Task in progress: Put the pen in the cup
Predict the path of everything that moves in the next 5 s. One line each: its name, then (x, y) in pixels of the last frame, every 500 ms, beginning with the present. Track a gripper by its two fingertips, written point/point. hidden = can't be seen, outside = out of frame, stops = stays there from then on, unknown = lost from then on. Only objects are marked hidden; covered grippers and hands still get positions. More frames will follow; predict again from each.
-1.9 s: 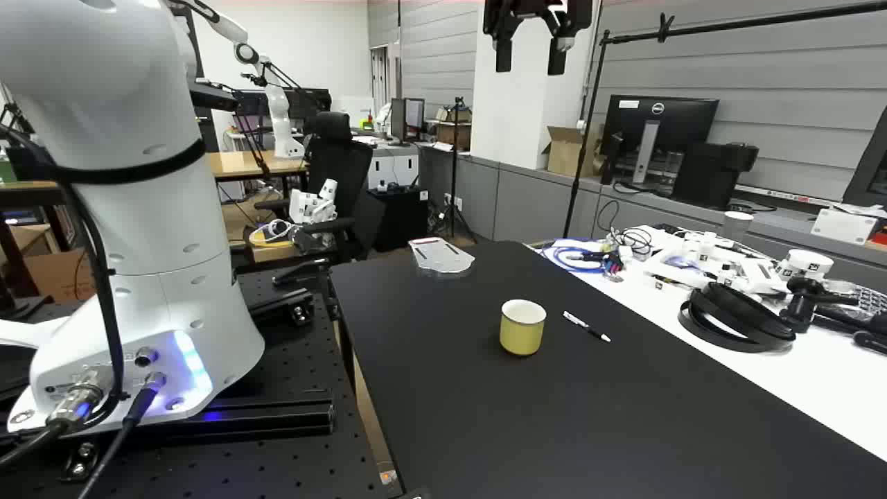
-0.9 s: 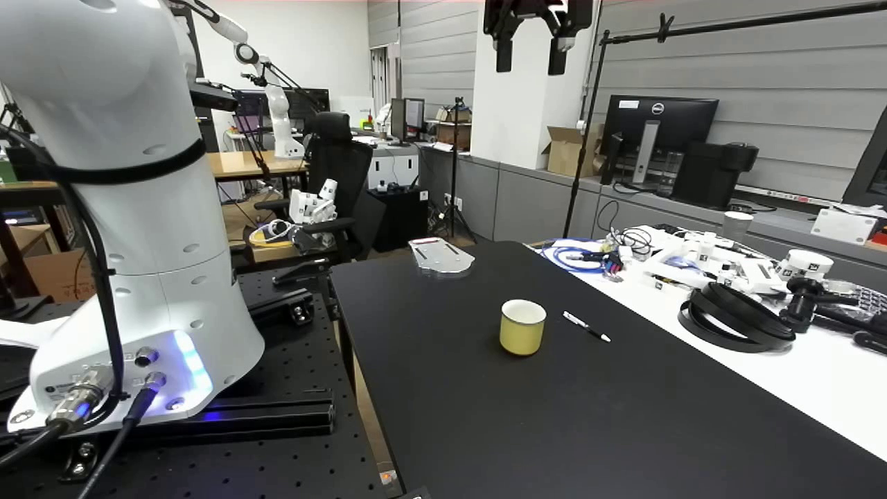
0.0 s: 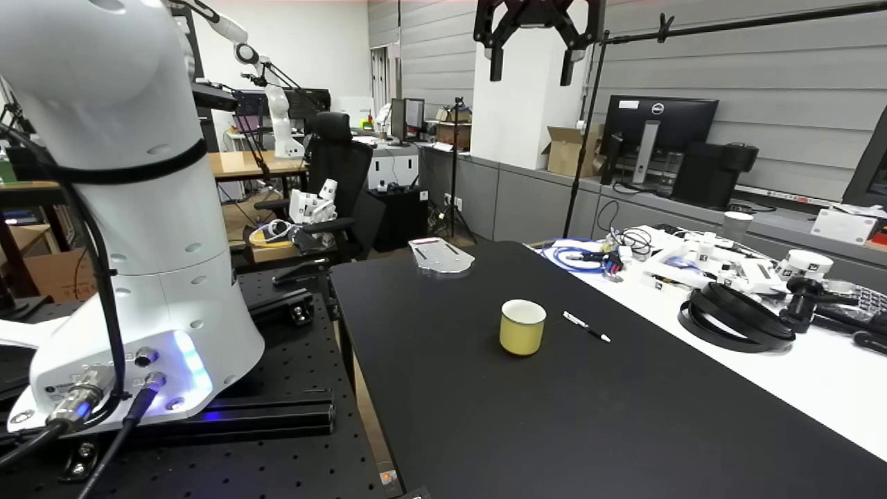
gripper: (566, 83)/(501, 81) (591, 91)/(522, 87) (562, 101)/(509, 87) (546, 103)/(501, 83) (546, 102)/(501, 83) (564, 115)/(526, 106) (594, 144)/(569, 146) (614, 165)/(593, 169) (616, 164)/(595, 168) (615, 173)/(596, 182) (603, 207)/(588, 218)

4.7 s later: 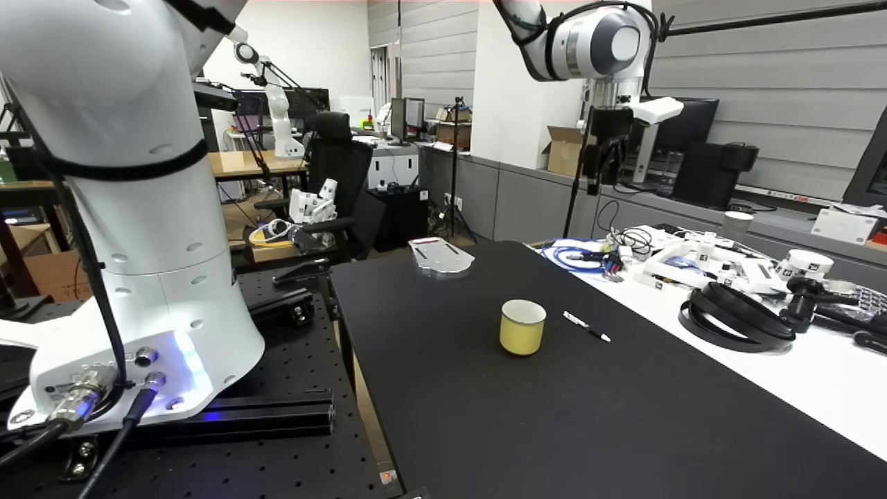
gripper: (611, 184)/(594, 194) (601, 217)/(585, 228) (598, 242)/(580, 252) (589, 266)/(570, 275) (588, 270)/(568, 278) (584, 279)/(564, 287) (586, 296)/(566, 305) (585, 303)/(565, 312) (584, 306)/(564, 315) (581, 310)/(561, 319) (574, 317)/(564, 322)

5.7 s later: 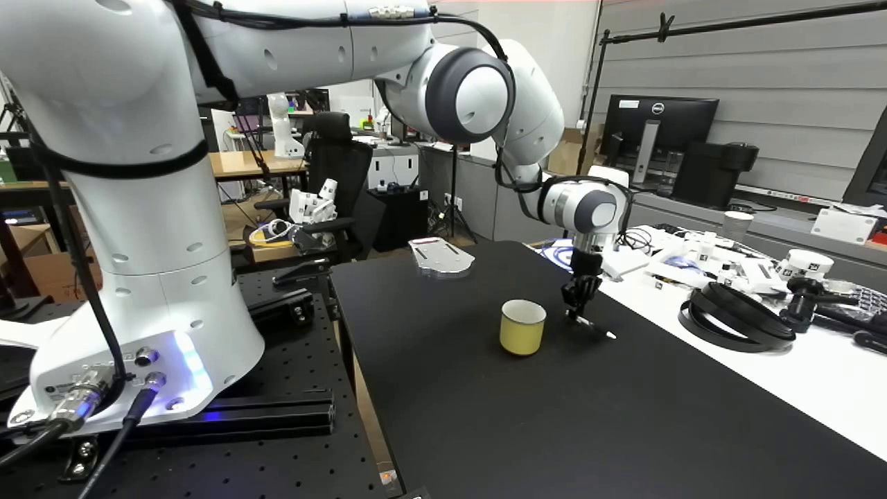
black and white pen: (592, 324) (593, 299) (597, 269) (586, 254) (560, 248) (537, 253) (533, 264) (529, 275) (524, 293) (520, 312) (520, 315)
gripper: (577, 315)/(573, 317) (579, 290)/(575, 291) (583, 257)/(579, 258) (578, 239)/(574, 240) (551, 230)/(547, 231) (528, 235)/(524, 235) (526, 244)/(521, 244) (525, 255)/(520, 256) (524, 276)/(518, 277) (518, 291)/(511, 291) (539, 272)/(518, 275)

